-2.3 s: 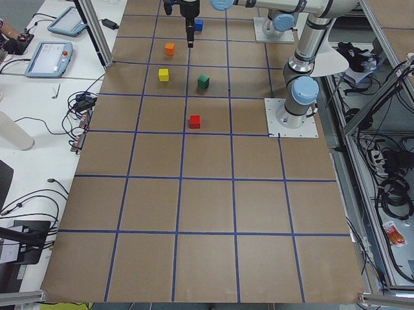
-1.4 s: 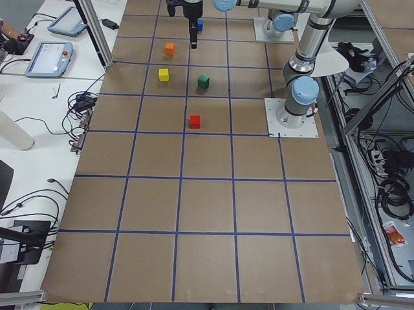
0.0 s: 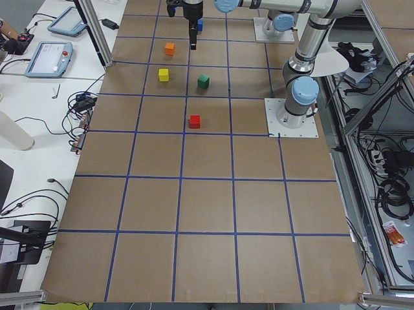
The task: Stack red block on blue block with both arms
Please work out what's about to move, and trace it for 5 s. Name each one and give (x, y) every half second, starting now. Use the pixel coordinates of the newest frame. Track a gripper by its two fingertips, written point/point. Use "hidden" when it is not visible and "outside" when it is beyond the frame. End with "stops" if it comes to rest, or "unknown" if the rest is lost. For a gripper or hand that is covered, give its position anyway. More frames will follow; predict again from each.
red block: (195, 121) (195, 121) (195, 121) (195, 121) (195, 121) (194, 121) (192, 105) (191, 85) (189, 65) (188, 61) (187, 61)
robot's left gripper: (194, 50)/(194, 38) (193, 57)/(194, 43) (196, 90)/(195, 76) (197, 120)/(196, 105) (198, 126)/(198, 113) (197, 127)/(197, 117) (192, 118)/(192, 110) (188, 88)/(188, 81) (191, 69)/(191, 62) (192, 63)/(192, 57) (189, 65)/(189, 58)

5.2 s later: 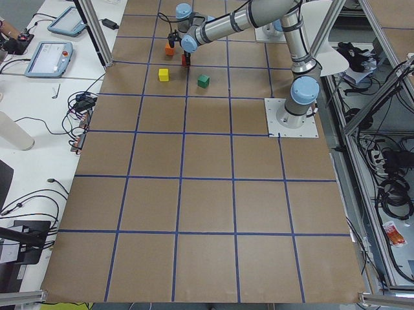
red block: (186, 61) (187, 61) (187, 62) (187, 62) (187, 62) (187, 62) (187, 62) (187, 62) (187, 62) (186, 61) (187, 48)
robot's left gripper: (189, 66)/(189, 59) (186, 65)/(186, 54) (179, 56)/(179, 44) (185, 43)/(188, 30) (193, 46)/(195, 33) (197, 48)/(199, 35) (196, 49)/(198, 36) (195, 49)/(197, 36) (195, 49)/(197, 37) (196, 51)/(197, 38) (197, 52)/(199, 39)
robot's right gripper: outside outside outside (186, 17)/(187, 8) (183, 43)/(183, 33) (186, 56)/(186, 46) (189, 61)/(188, 51) (190, 64)/(189, 55) (191, 65)/(190, 57) (190, 64)/(190, 59) (187, 52)/(187, 46)

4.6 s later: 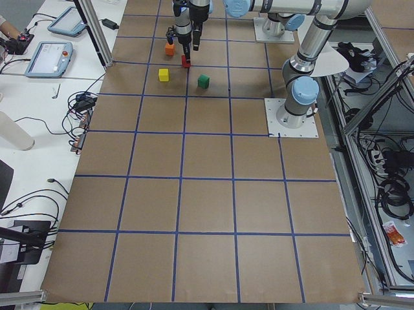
red block: (186, 61) (187, 42) (188, 23) hidden hidden hidden hidden hidden hidden hidden hidden
robot's right gripper: (189, 63)/(189, 58) (187, 44)/(187, 38) (190, 20)/(190, 15) (195, 11)/(196, 6) (199, 15)/(200, 10) (201, 17)/(201, 11) (202, 18)/(202, 13) (202, 20)/(202, 15) (202, 19)/(203, 14) (202, 19)/(202, 12) (201, 6)/outside

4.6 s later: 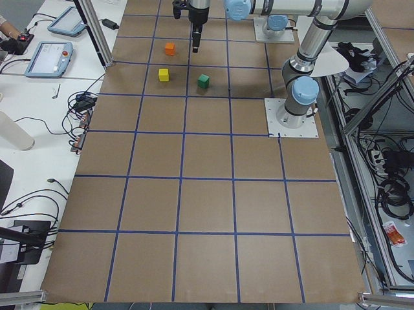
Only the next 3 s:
robot's right gripper: (201, 17)/(202, 9) outside outside stops

